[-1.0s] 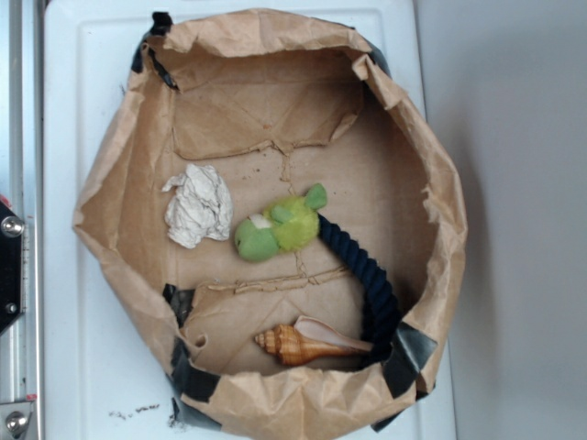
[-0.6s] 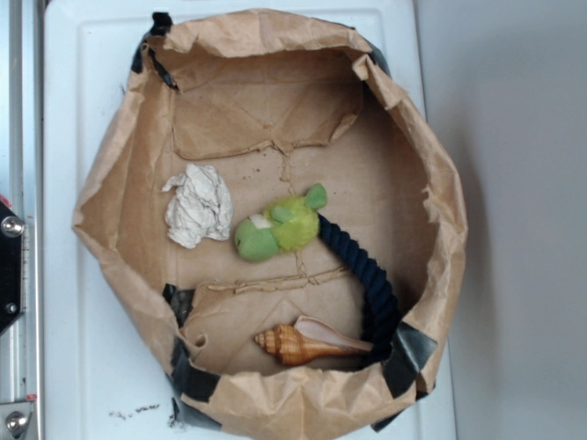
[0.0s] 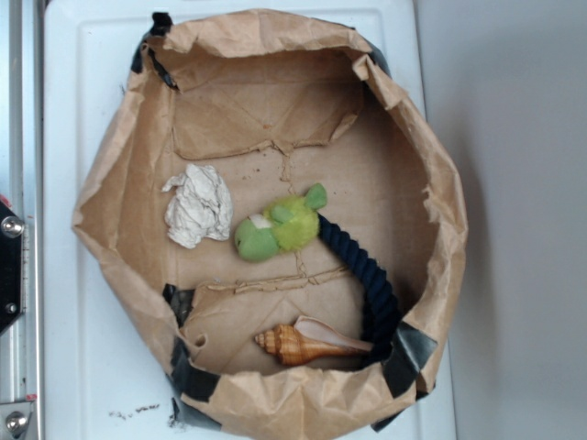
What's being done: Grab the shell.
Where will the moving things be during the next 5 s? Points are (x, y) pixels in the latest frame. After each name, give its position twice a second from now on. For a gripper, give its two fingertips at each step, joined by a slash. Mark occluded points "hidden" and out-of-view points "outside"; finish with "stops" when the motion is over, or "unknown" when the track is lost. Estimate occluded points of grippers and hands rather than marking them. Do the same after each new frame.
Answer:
black robot gripper: outside outside outside outside (14, 179)/(18, 376) (205, 189)/(213, 387) (289, 170)/(292, 353) (261, 158)/(260, 334) (234, 160)/(234, 339) (225, 192)/(227, 367) (225, 192)/(227, 367)

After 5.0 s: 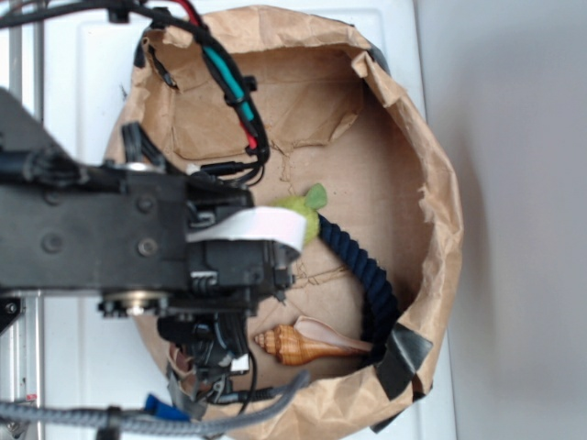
orange spiral seashell: (310, 342) (310, 343) (309, 348) (307, 354) (307, 355) (307, 355) (309, 355) (314, 355) hidden hidden hidden
black robot gripper: (225, 192)/(227, 367) (246, 216)/(243, 382) (259, 243)/(257, 387) (273, 270)/(271, 393) (278, 278)/(279, 394) (287, 282)/(289, 392) (300, 292)/(300, 387) (312, 309)/(310, 380) (312, 321)/(310, 376) (312, 324)/(310, 374) (305, 315)/(304, 363)

